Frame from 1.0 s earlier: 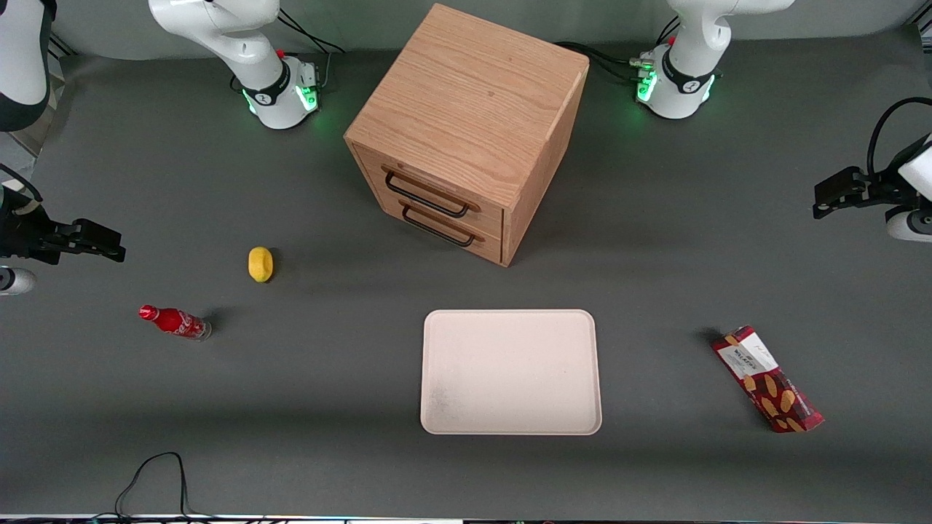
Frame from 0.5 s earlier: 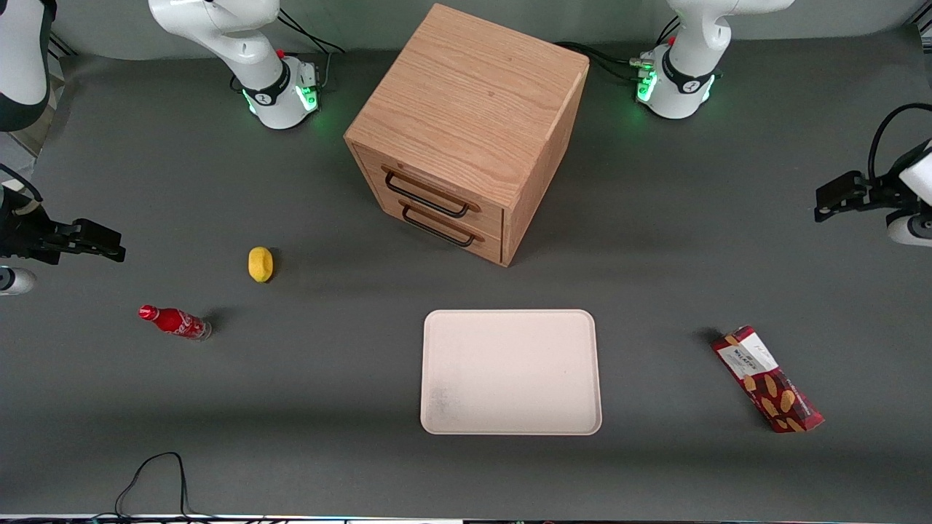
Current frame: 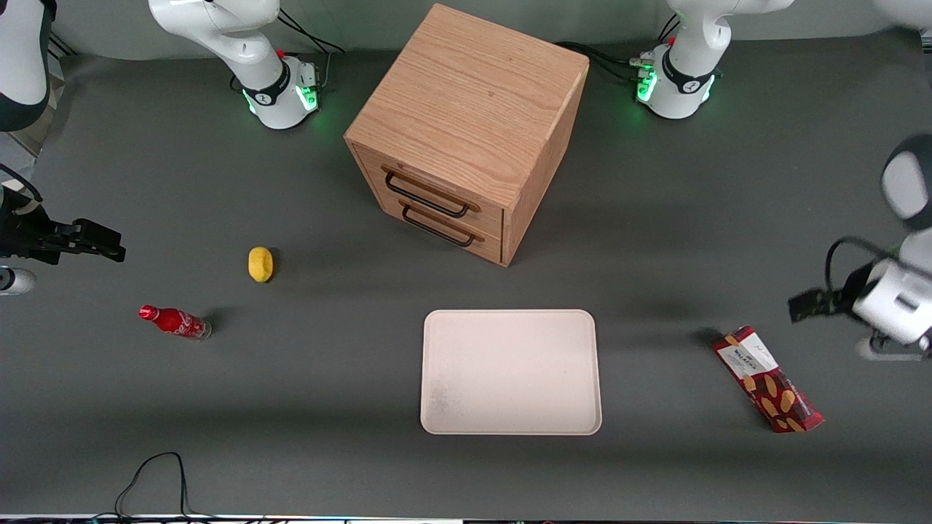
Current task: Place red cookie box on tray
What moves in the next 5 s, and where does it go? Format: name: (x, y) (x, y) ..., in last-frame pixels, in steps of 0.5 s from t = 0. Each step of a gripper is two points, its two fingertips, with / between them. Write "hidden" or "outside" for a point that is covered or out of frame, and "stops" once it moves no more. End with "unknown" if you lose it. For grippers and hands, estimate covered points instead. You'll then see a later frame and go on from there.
red cookie box: (767, 380) (767, 380) (766, 380) (768, 379) (781, 351) (662, 338) (593, 358) (586, 360) stops
gripper: (793, 316)/(850, 315) (763, 386)/(805, 373) (761, 386)/(779, 376) (771, 381)/(772, 380) (788, 355)/(790, 355) (667, 341)/(668, 341) (594, 361)/(595, 361) (584, 363)/(585, 363) (579, 369)/(607, 369) (689, 329)/(743, 326) (773, 228)/(836, 230)

